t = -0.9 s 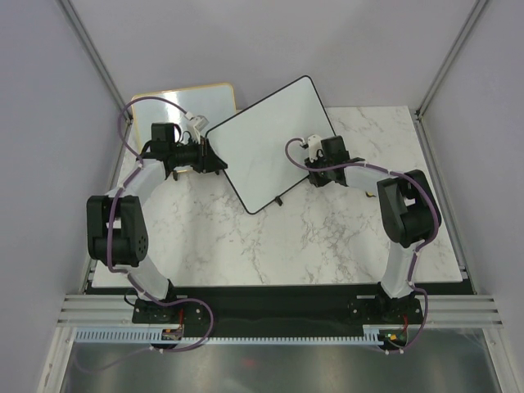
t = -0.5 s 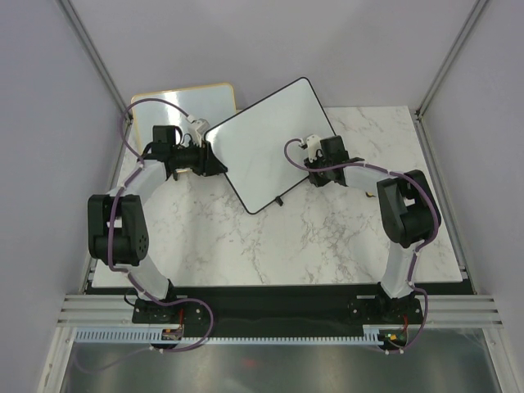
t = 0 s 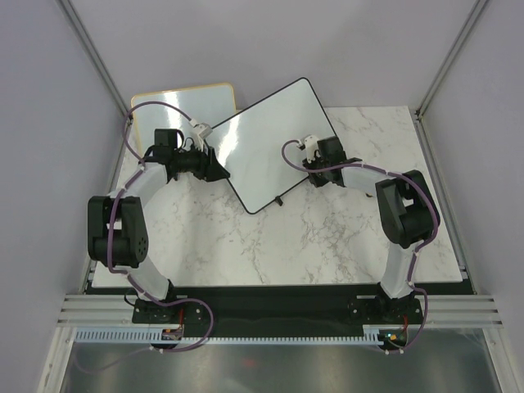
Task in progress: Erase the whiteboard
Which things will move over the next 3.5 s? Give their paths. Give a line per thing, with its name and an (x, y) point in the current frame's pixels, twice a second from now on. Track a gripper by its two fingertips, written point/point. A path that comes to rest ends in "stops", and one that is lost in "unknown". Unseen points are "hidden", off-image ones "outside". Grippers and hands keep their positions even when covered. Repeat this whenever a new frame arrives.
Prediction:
robot's left gripper: (222, 170)/(231, 175) (216, 166)/(230, 174) (215, 165)/(228, 174) (215, 165)/(228, 174) (208, 169)/(223, 178) (171, 192)/(192, 205) (144, 222)/(171, 230) (141, 224)/(170, 230)
robot's right gripper: (311, 181)/(314, 180) (311, 182)/(314, 180) (310, 184)/(313, 182) (307, 190)/(315, 185) (311, 199)/(328, 191) (363, 188)/(387, 197) (391, 206)/(413, 226) (384, 213)/(404, 234)

